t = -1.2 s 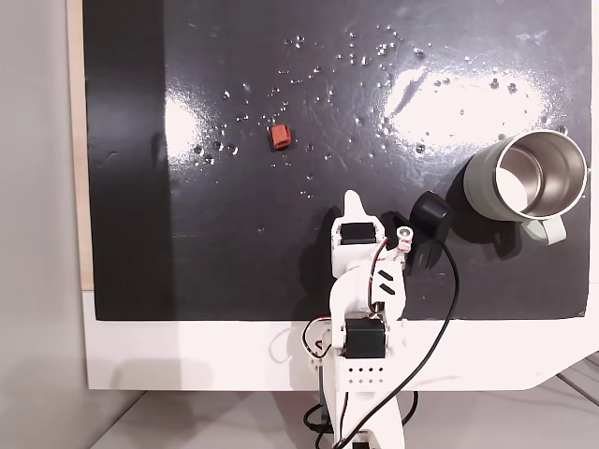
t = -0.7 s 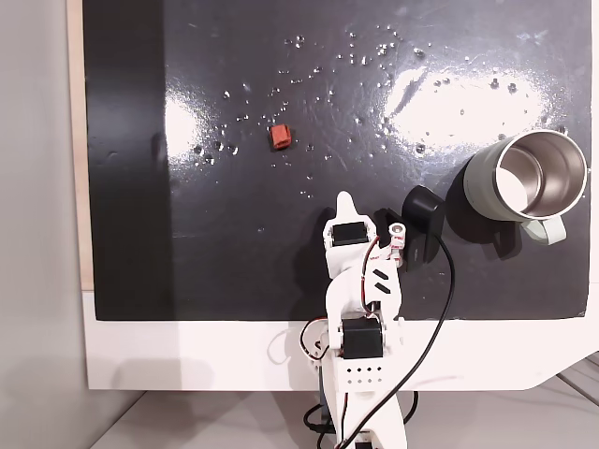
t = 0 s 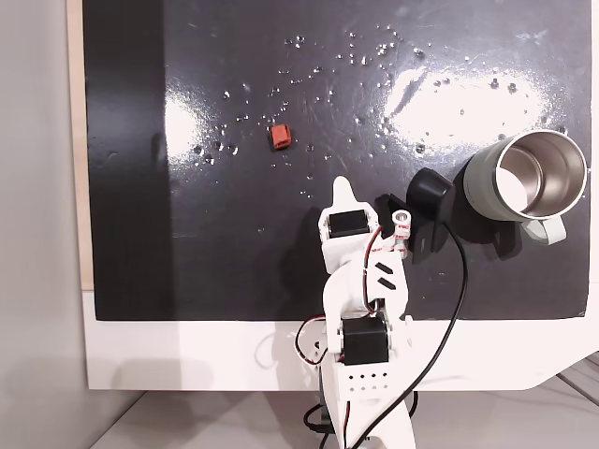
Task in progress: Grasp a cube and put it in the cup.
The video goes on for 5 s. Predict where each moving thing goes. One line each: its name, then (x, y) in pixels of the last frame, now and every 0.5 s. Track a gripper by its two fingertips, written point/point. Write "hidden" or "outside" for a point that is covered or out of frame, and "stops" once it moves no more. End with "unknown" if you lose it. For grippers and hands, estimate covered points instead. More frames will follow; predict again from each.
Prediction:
white robot gripper: (341, 178)/(342, 185) (314, 141)/(317, 152) (302, 132)/(305, 147) (293, 125)/(298, 147) (278, 122)/(285, 151) (277, 123)/(285, 151) (277, 124)/(284, 148) (279, 128)/(284, 146) (279, 128)/(284, 145) (292, 122)/(296, 140) (380, 124)/(377, 143)

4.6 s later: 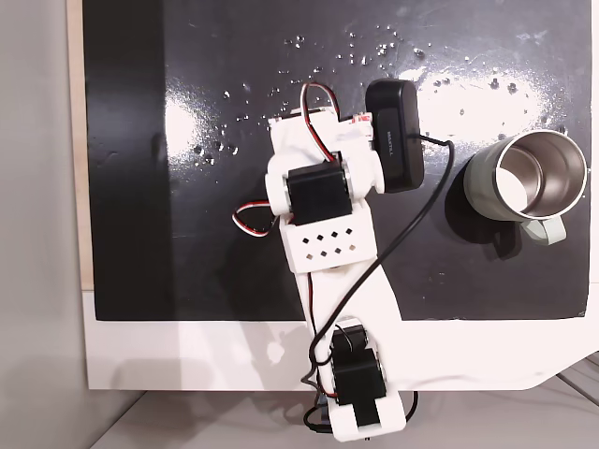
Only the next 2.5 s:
small red cube: hidden hidden (483, 155) (524, 193) (533, 203) (548, 203)
white robot gripper: (296, 122)/(299, 140) (402, 125)/(397, 143) (493, 148)/(480, 165) (536, 186)/(519, 202) (545, 197)/(528, 211) (561, 197)/(543, 211)

